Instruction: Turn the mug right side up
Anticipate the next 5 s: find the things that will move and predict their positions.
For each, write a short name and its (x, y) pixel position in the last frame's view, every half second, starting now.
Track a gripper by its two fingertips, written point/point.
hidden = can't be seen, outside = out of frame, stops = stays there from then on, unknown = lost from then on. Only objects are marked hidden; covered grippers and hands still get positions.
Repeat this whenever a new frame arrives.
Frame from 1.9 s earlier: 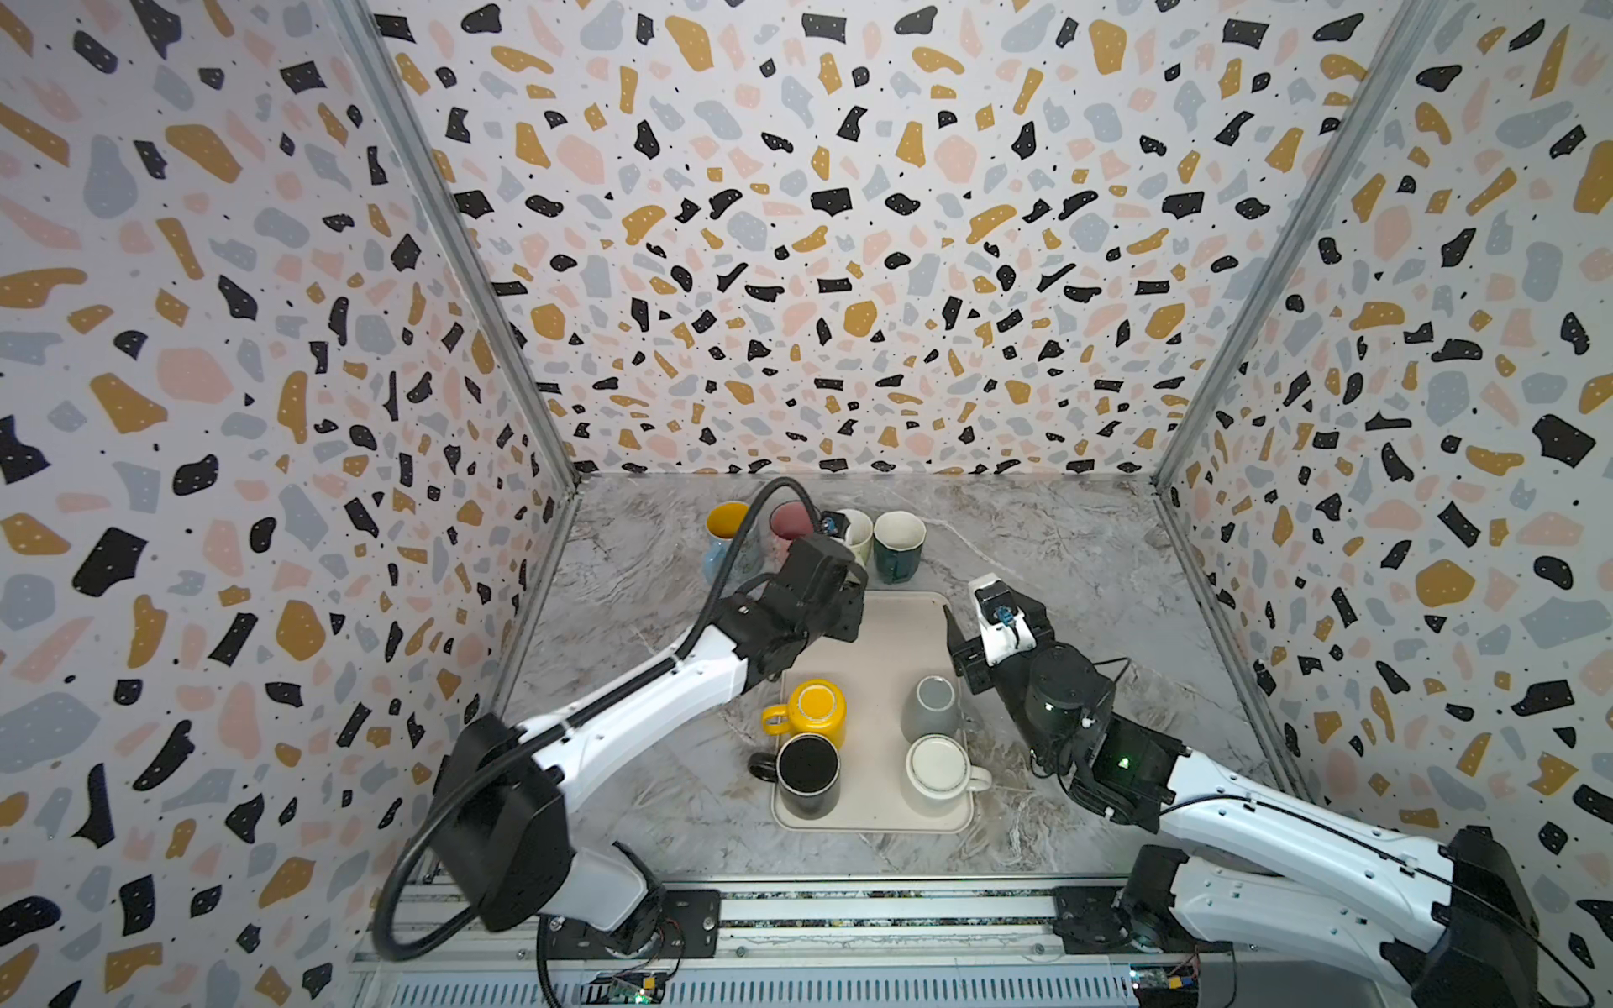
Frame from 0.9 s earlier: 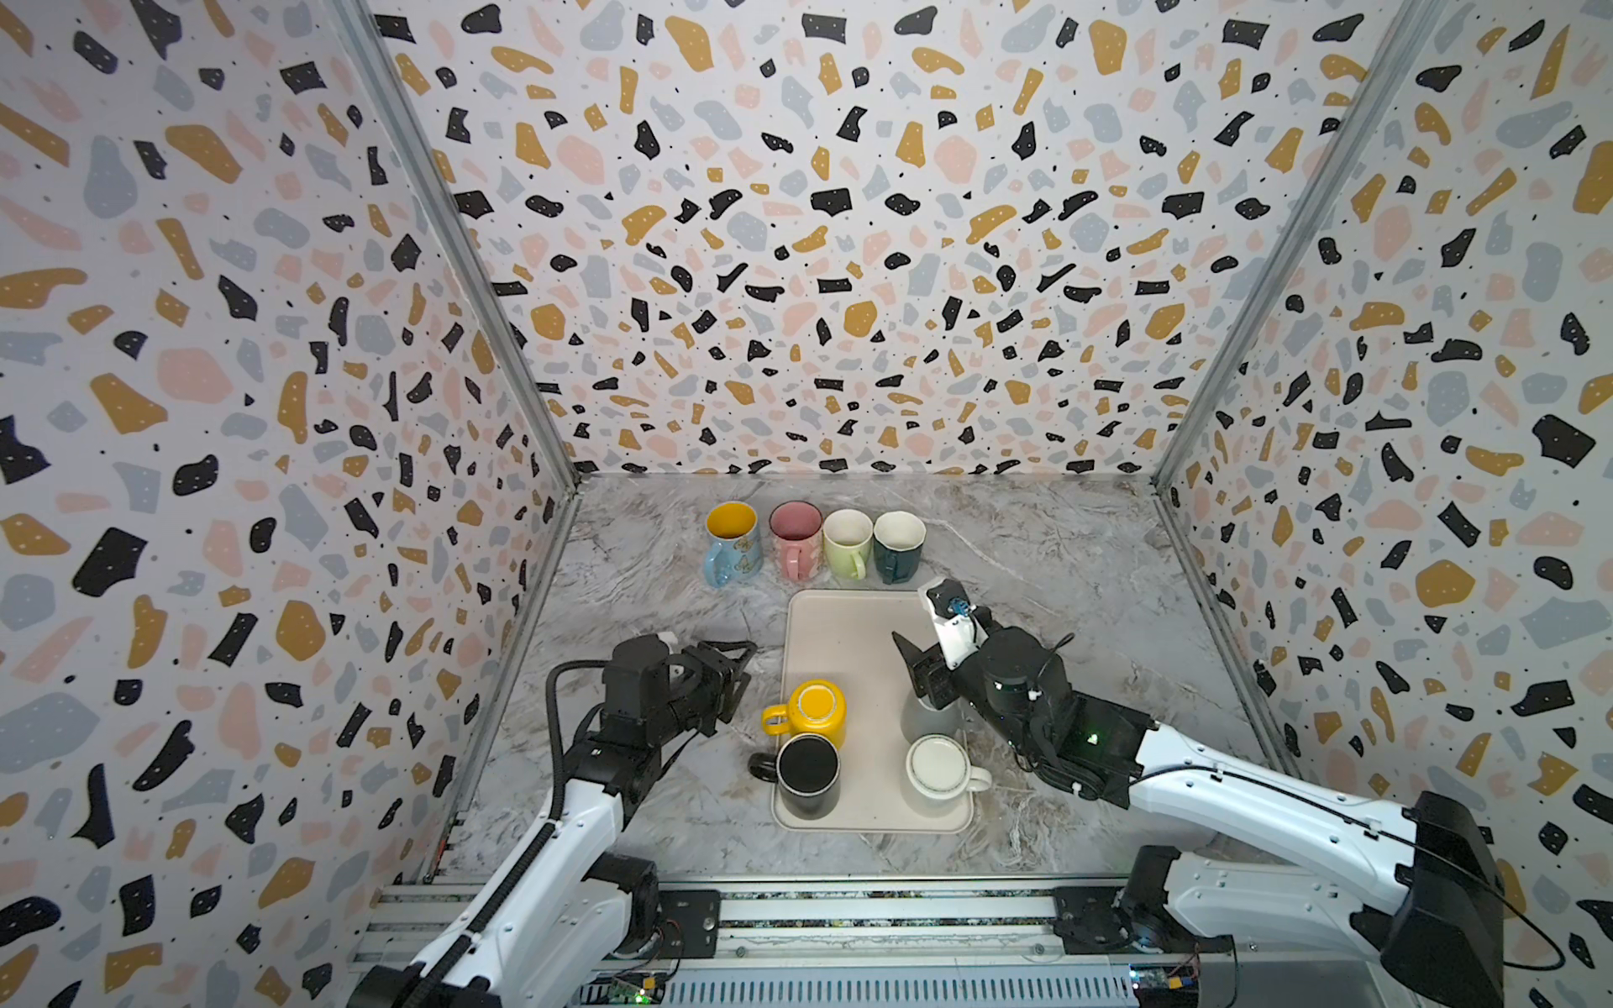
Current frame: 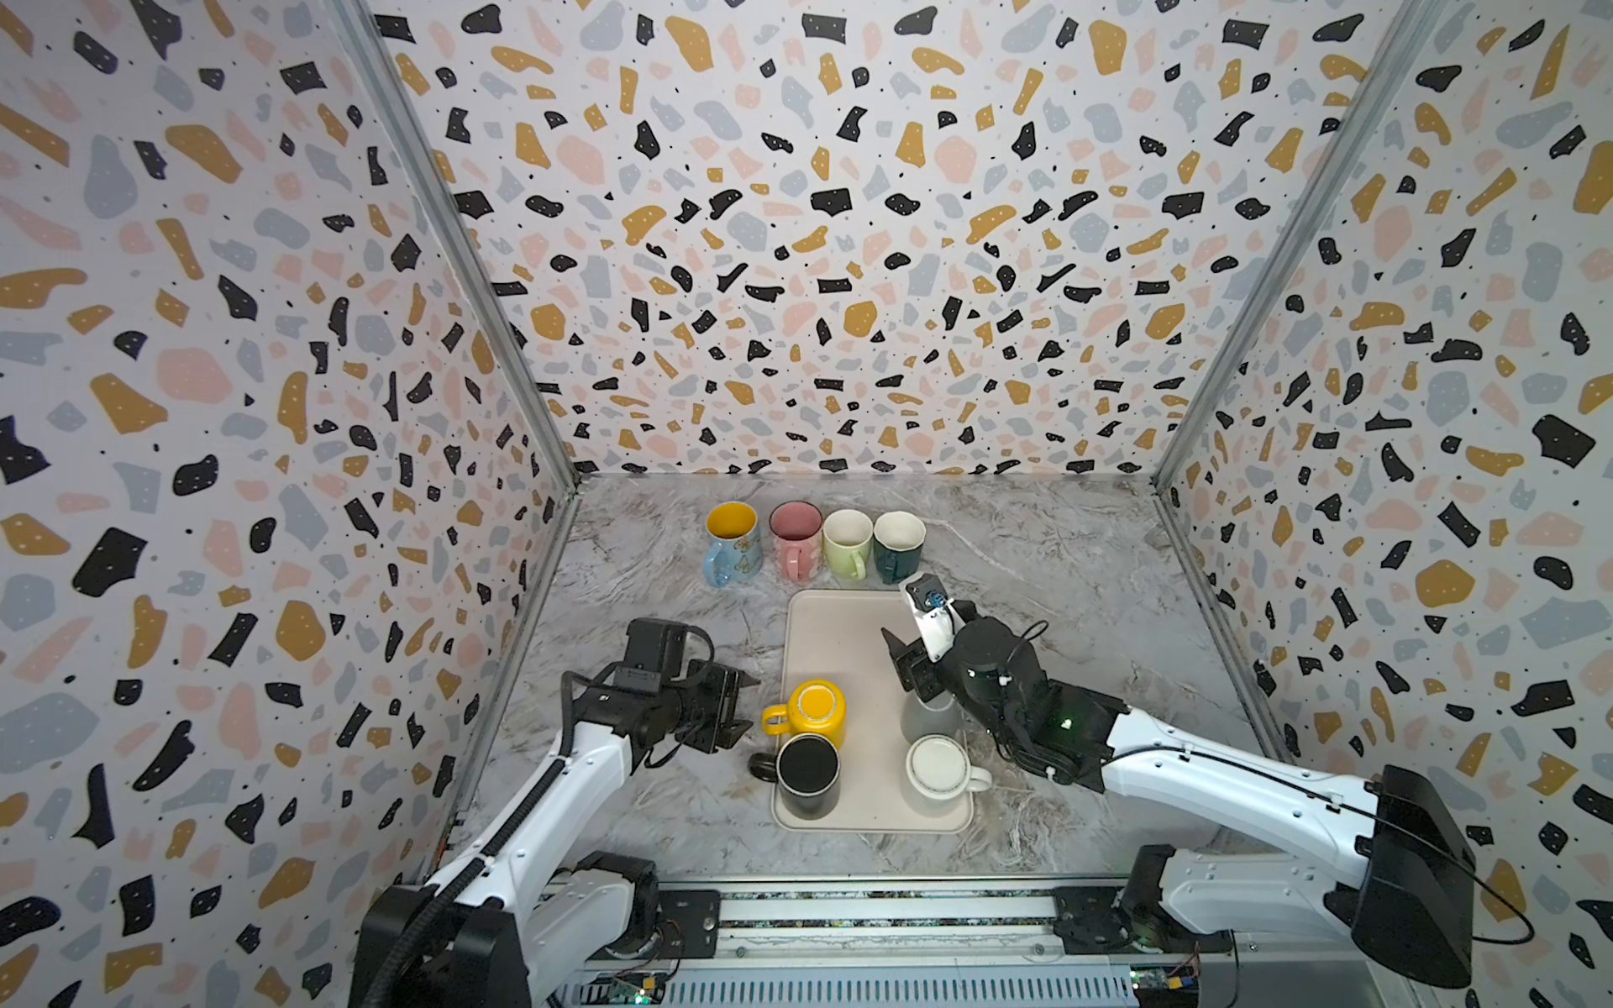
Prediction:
yellow mug: (814, 713) (814, 713) (814, 713) (814, 713) (814, 713) (820, 716) (834, 684) (826, 660) (817, 635) (813, 616) (797, 604)
robot's left gripper: (751, 716)/(756, 680) (753, 711)/(758, 673) (768, 714)/(773, 677) (772, 720)/(777, 686) (786, 714)/(790, 692) (795, 698)/(797, 690) (811, 660)/(812, 653) (800, 626)/(802, 620) (783, 600)/(787, 596) (803, 596)/(809, 596) (794, 597)/(803, 598)

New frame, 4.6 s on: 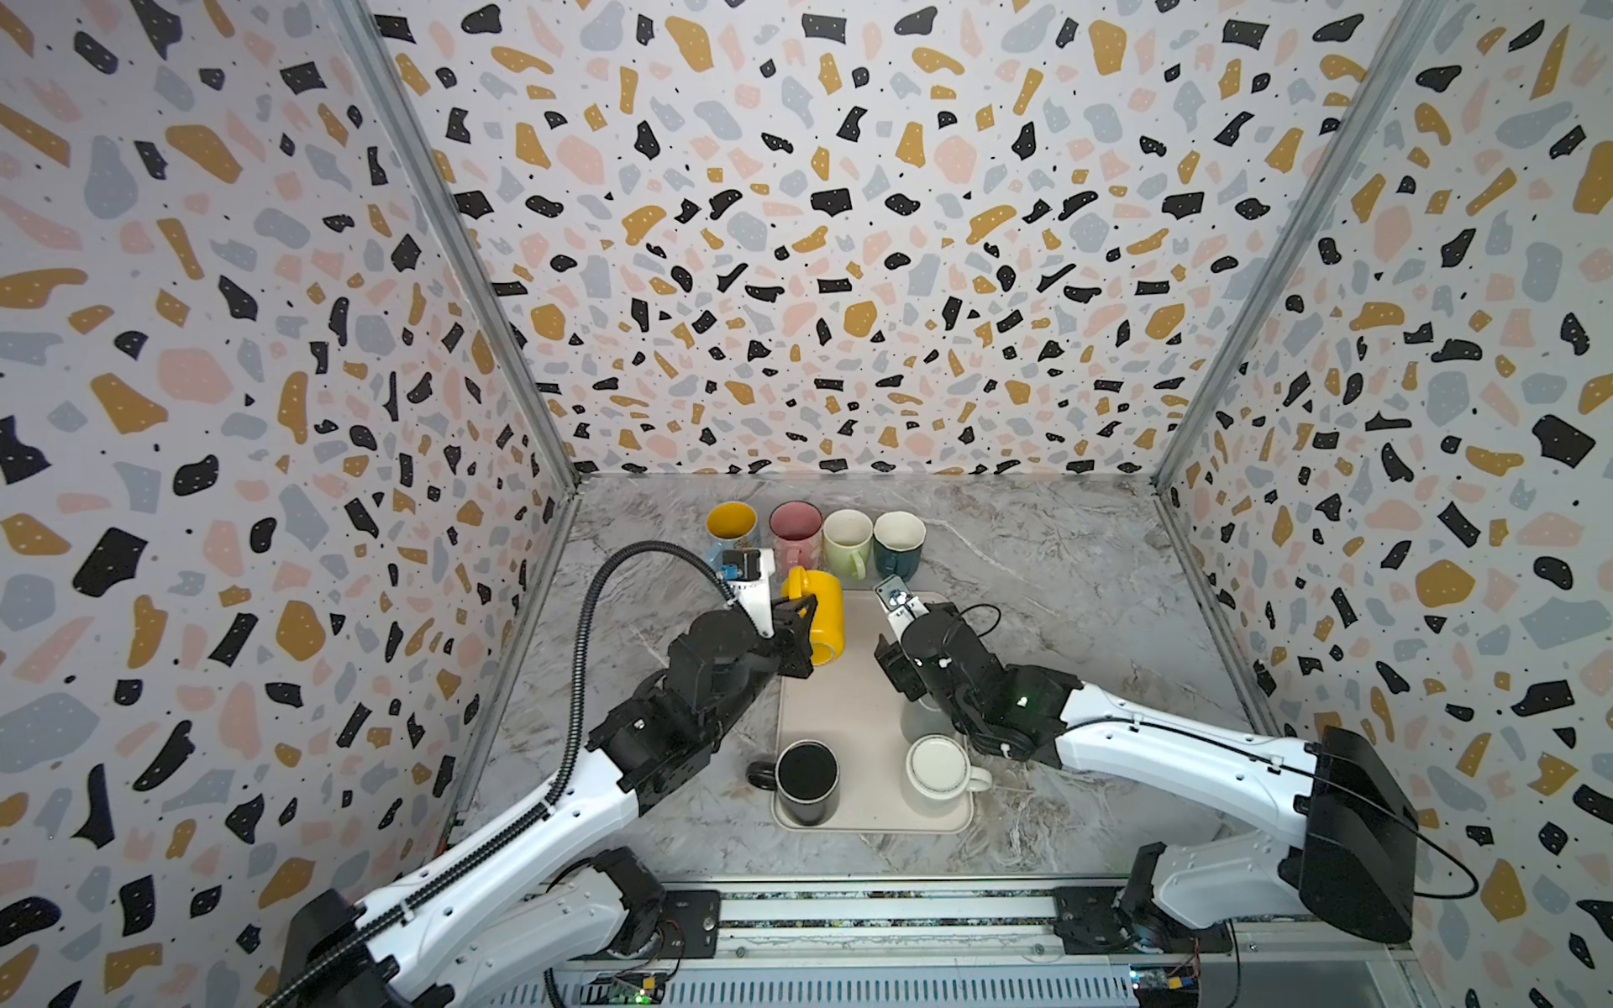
yellow mug: (814, 615) (794, 602) (776, 597) (778, 612) (793, 627) (810, 625) (823, 624) (827, 621) stops
robot's left gripper: (803, 597)/(810, 597) (795, 595)/(804, 597) (801, 597)/(809, 599) (806, 610)/(814, 612) (838, 633)/(843, 635) (854, 629)/(858, 632) (868, 631)/(871, 634) (873, 629)/(876, 632) (877, 633)/(879, 636) (876, 636)/(878, 639) (878, 623)/(884, 632)
robot's right gripper: (883, 637)/(925, 609) (895, 602)/(939, 576) (903, 571)/(943, 547) (889, 552)/(922, 528) (881, 547)/(906, 521) (870, 580)/(886, 554) (860, 610)/(868, 588) (860, 620)/(867, 605) (860, 623)/(861, 621) (860, 629)/(861, 625) (871, 617)/(873, 614)

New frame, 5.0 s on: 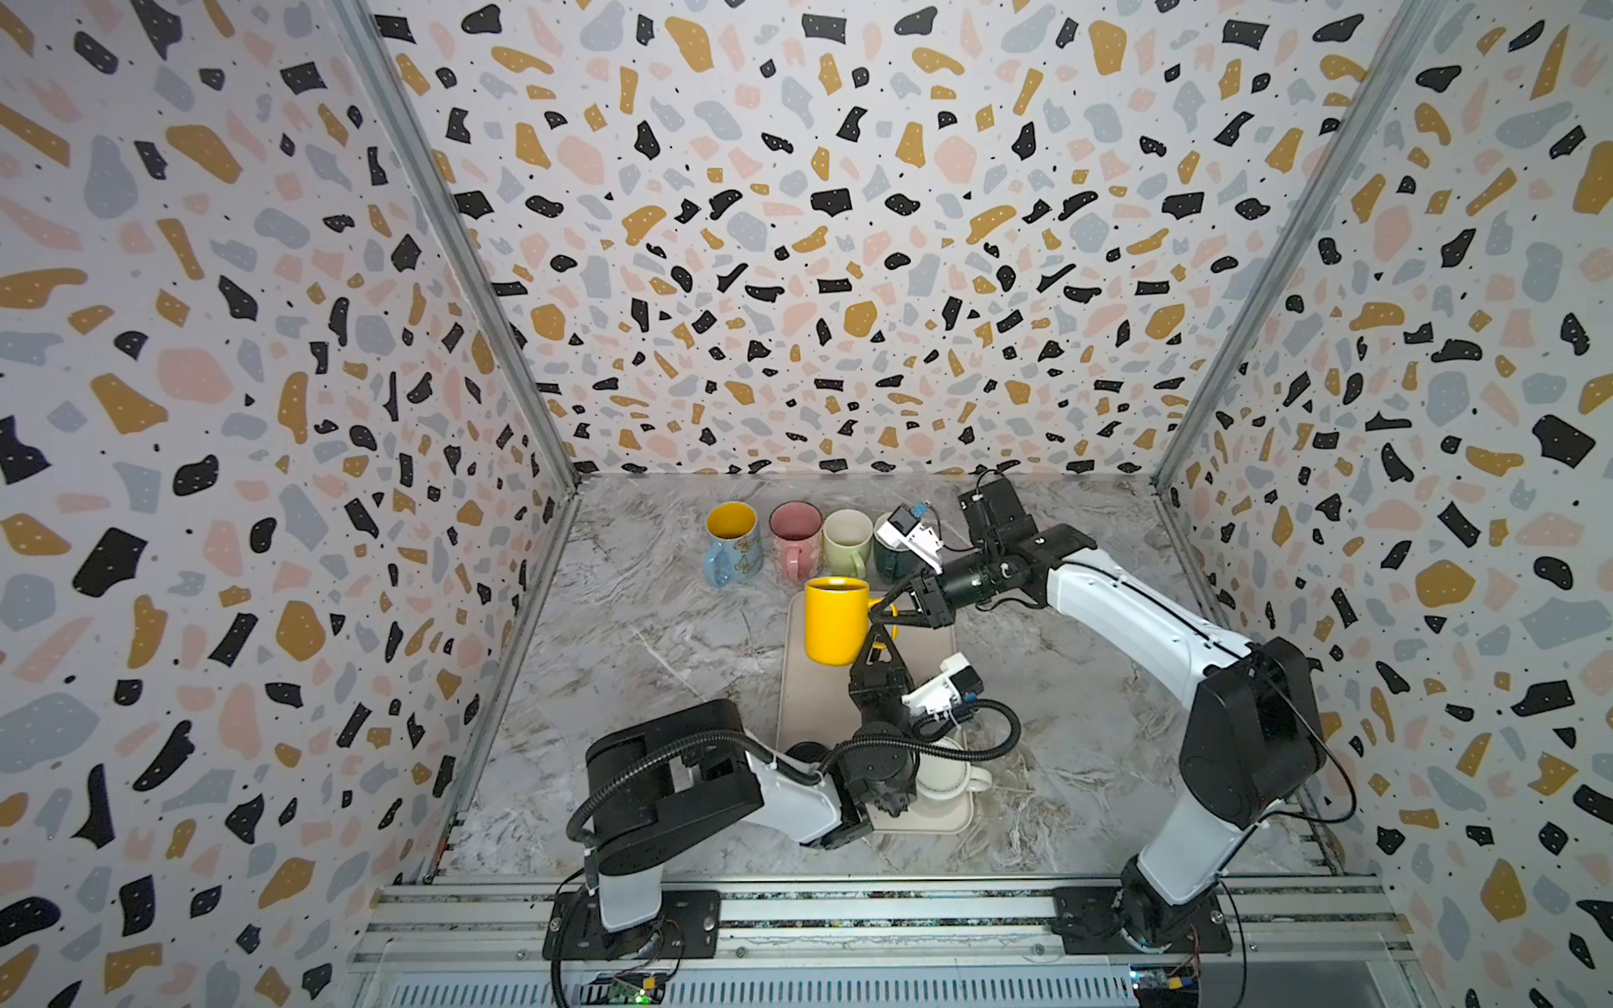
yellow mug: (837, 620) (870, 585) (912, 557) (945, 551) (978, 547) (964, 547) (966, 547) (959, 550) stops
robot's left gripper: (878, 623)/(884, 632) (875, 612)/(884, 623) (854, 598)/(868, 609) (708, 517)/(738, 512) (718, 501)/(750, 496) (754, 511)/(781, 508) (771, 522)/(797, 519) (772, 534)/(797, 531) stops
robot's right gripper: (871, 617)/(872, 614) (898, 589)/(900, 587) (939, 565)/(942, 564) (963, 557)/(969, 557) (989, 556)/(996, 556) (973, 557)/(981, 556) (971, 558)/(979, 557) (965, 561)/(972, 560) stops

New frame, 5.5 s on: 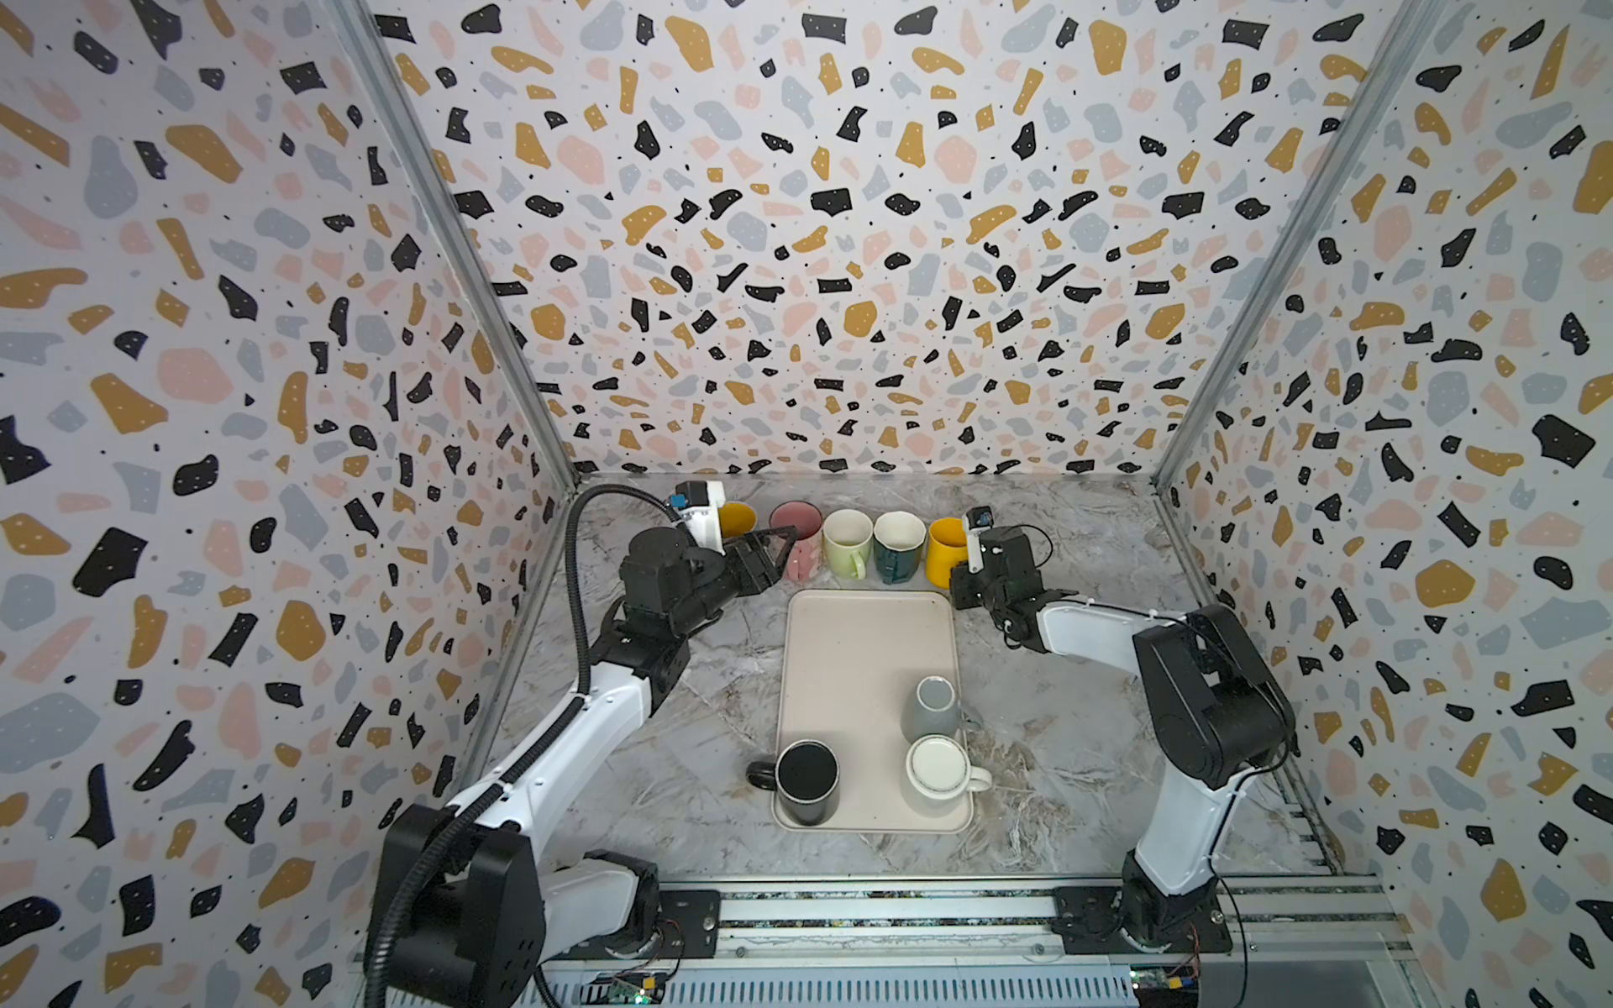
robot's left gripper: (769, 538)/(793, 533) (768, 540)/(792, 536) (764, 542)/(790, 538) (751, 548)/(779, 545) (742, 557)/(772, 554) (732, 563)/(764, 558) stops
robot's right gripper: (959, 569)/(966, 568) (957, 581)/(971, 579) (957, 572)/(990, 567) (962, 579)/(986, 584) (973, 659)/(982, 683) (977, 691)/(980, 715) (982, 689)/(982, 716) (981, 692)/(982, 720) (969, 695)/(972, 723) (959, 686)/(961, 714) (956, 679)/(958, 701)

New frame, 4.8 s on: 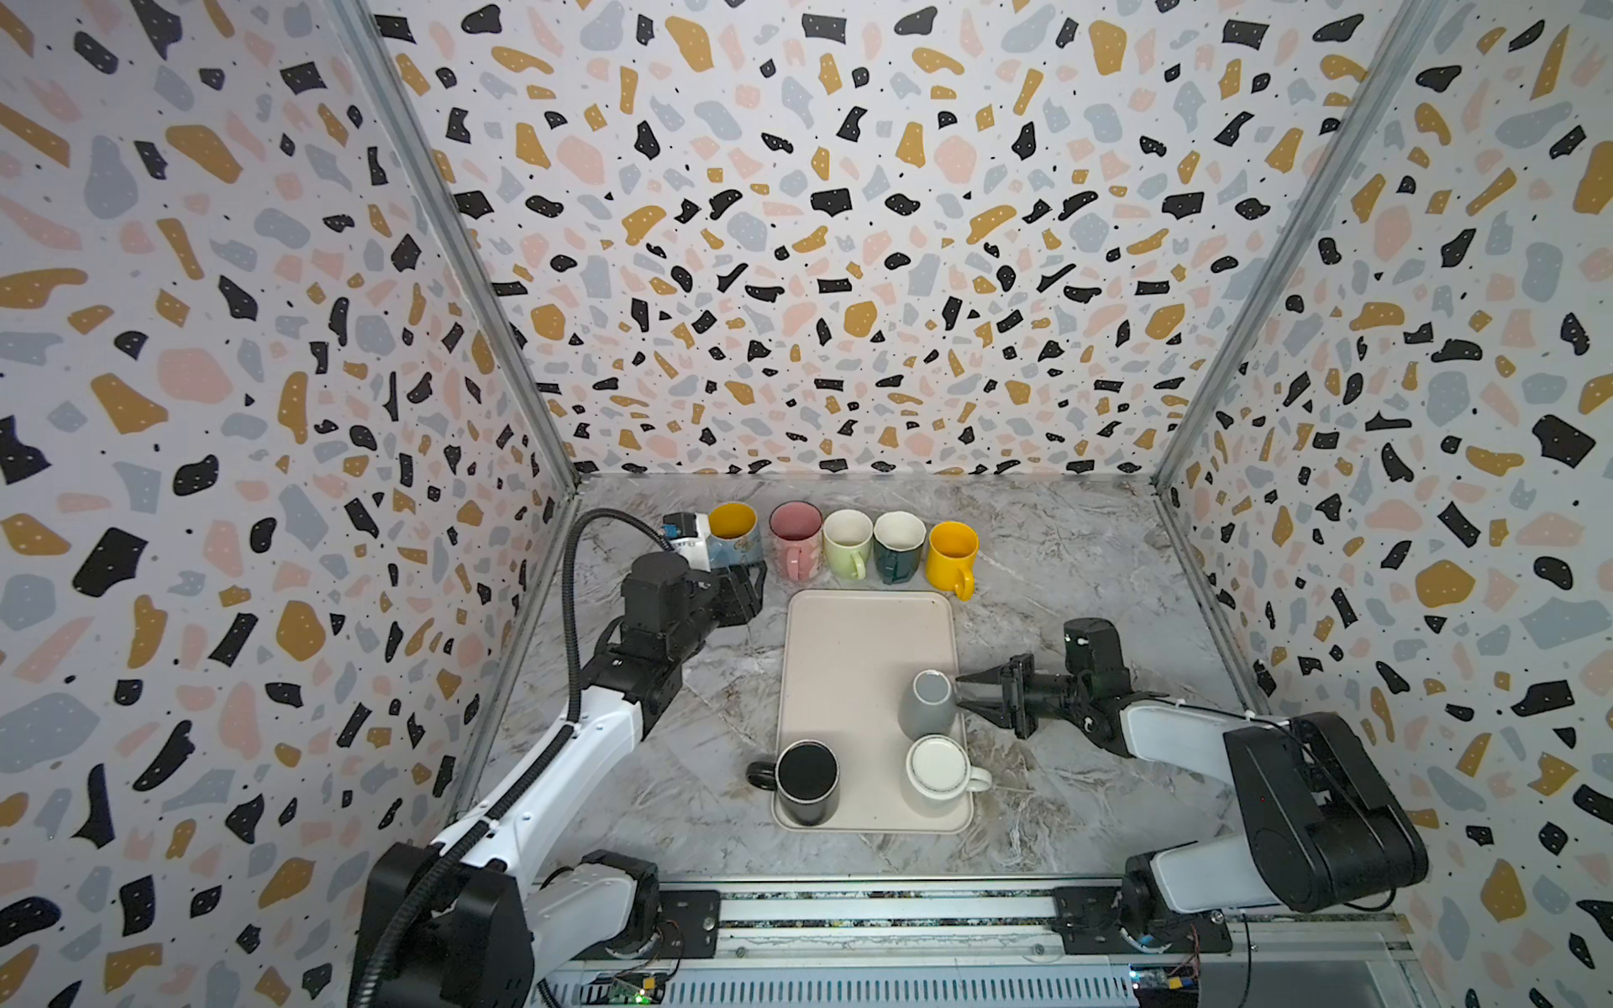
gray mug: (927, 703) (925, 696) (925, 696) (925, 696) (930, 682) (923, 655) (901, 617) (901, 606) (925, 597) (931, 581) (929, 575)
robot's left gripper: (729, 570)/(763, 565) (730, 571)/(763, 566) (729, 571)/(763, 566) (729, 571)/(763, 566) (729, 571)/(762, 566) (729, 565)/(763, 560) (741, 544)/(773, 542) (770, 529)/(797, 532) (779, 526)/(809, 537) (846, 556)/(874, 582) (857, 572)/(883, 602)
robot's right gripper: (957, 682)/(959, 705) (952, 664)/(953, 686) (949, 660)/(950, 682) (943, 661)/(943, 672) (935, 652)/(935, 656) (919, 613)/(920, 616) (880, 577)/(882, 578) (877, 609)/(880, 607) (885, 627)/(888, 624) (894, 609)/(896, 606) (889, 603)/(891, 600)

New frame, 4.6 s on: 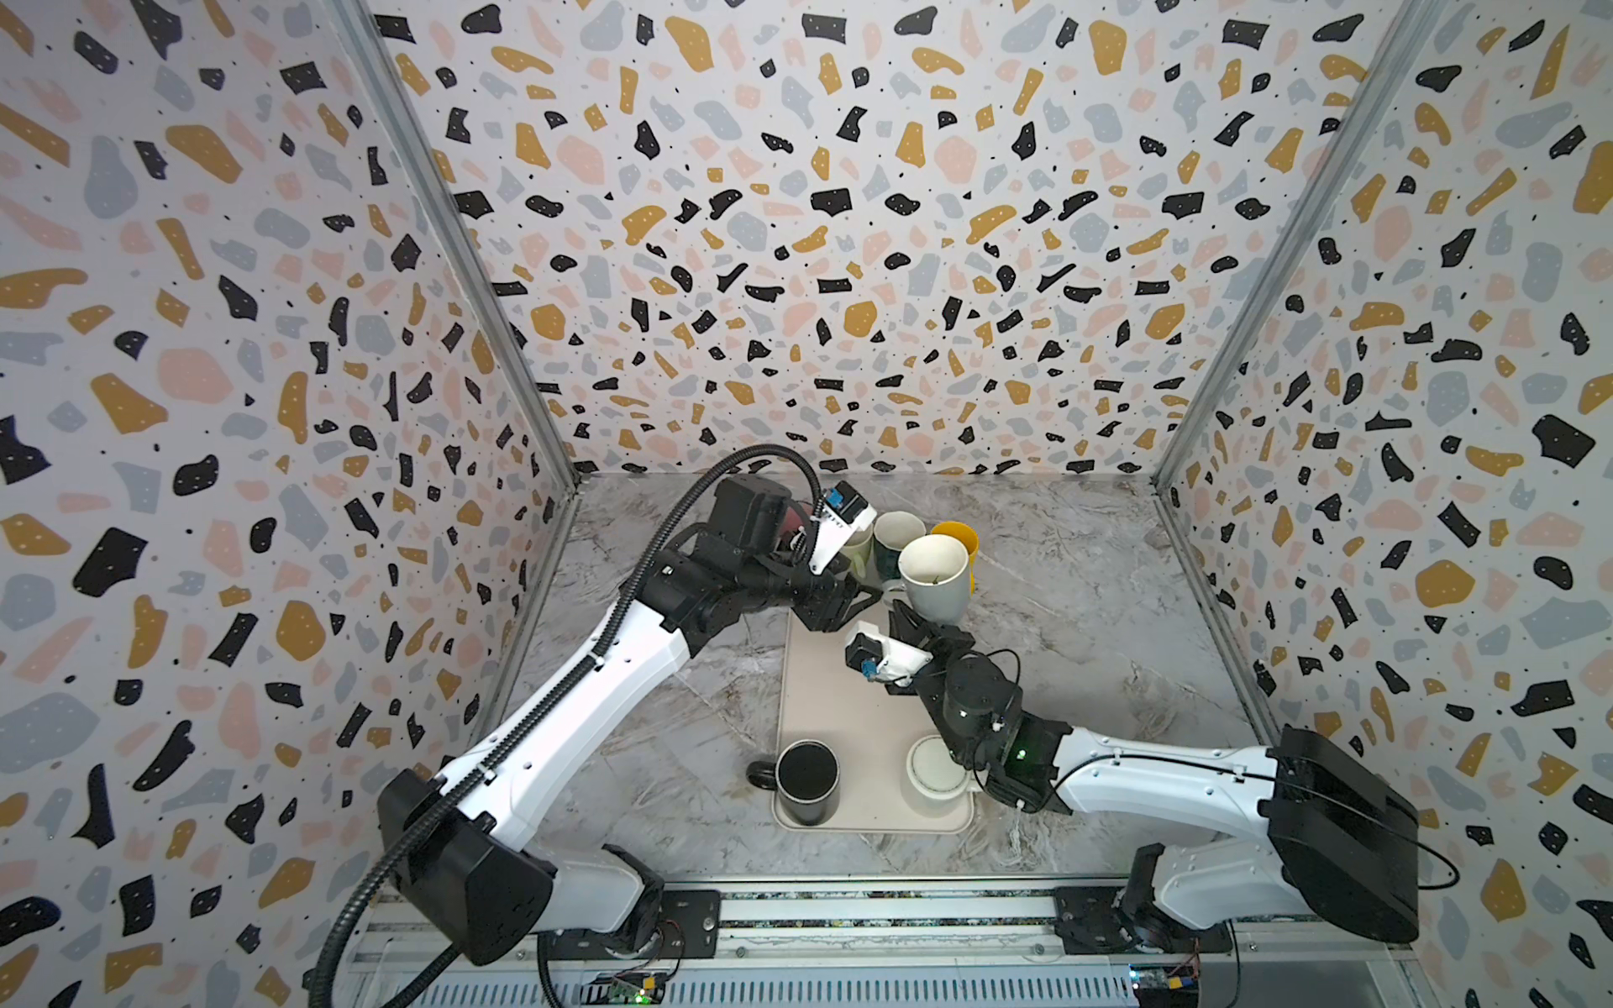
gray mug: (932, 577) (928, 575) (920, 579) (920, 577) (918, 573) (904, 565) (892, 552) (927, 548) (993, 565) (1024, 574) (1026, 565)
robot's left gripper: (852, 566)/(879, 595) (858, 572)/(885, 601) (868, 575)/(892, 604) (877, 585)/(894, 604) (886, 595)/(890, 599) (875, 590)/(879, 593) (863, 578)/(867, 581) (905, 568)/(910, 570) (968, 584)/(972, 587) (1005, 592)/(1009, 595) (1006, 589)/(1011, 592)
robot's right gripper: (893, 606)/(896, 603) (887, 603)/(890, 601) (882, 607)/(885, 604) (880, 606)/(883, 603) (881, 606)/(883, 603) (883, 611)/(902, 590) (932, 595)/(964, 574) (1008, 571)/(1055, 556) (1037, 571)/(1091, 561) (1052, 573)/(1107, 565) (1057, 575)/(1114, 567)

